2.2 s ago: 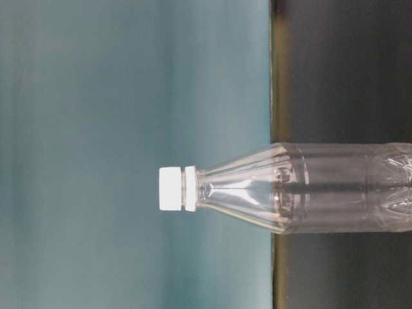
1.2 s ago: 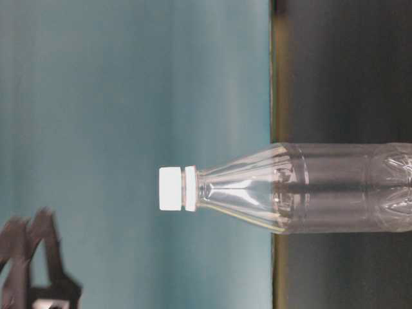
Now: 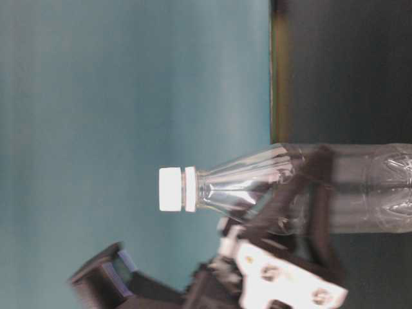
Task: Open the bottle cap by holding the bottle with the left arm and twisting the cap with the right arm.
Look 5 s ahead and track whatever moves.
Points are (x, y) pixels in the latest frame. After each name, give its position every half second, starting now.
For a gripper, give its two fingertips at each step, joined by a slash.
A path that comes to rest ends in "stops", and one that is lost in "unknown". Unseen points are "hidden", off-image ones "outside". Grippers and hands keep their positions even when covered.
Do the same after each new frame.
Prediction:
left gripper: outside outside outside outside (115, 139)/(82, 207) (152, 149)/(130, 218) (172, 161)/(159, 215) (179, 171)/(172, 209) (175, 180)/(174, 200) (172, 196)/(176, 187) (171, 203)/(178, 183)
right gripper: (326, 148)/(288, 164) (403, 151)/(350, 166) (400, 151)/(356, 166) stops

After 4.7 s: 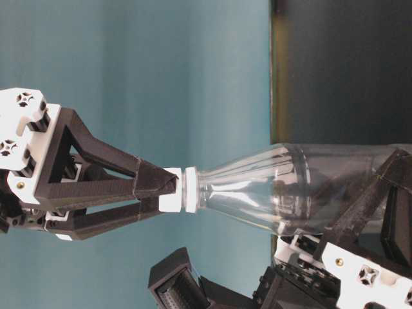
left gripper: (171, 203)/(177, 183) (171, 203)/(178, 183) (168, 198)/(173, 168) (80, 165)/(90, 166) (100, 143)/(86, 187) (140, 144)/(122, 203) (177, 153)/(167, 210) (187, 164)/(181, 201) (185, 169)/(182, 196) (180, 185)/(183, 181) (177, 198)/(185, 173)

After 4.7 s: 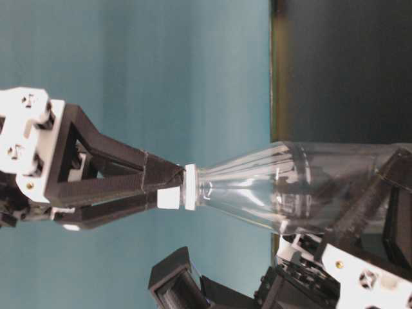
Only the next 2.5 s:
left gripper: (177, 195)/(184, 175) (178, 201)/(186, 170) (178, 202)/(186, 165) (172, 207)/(179, 160) (127, 197)/(128, 151) (88, 178)/(83, 145)

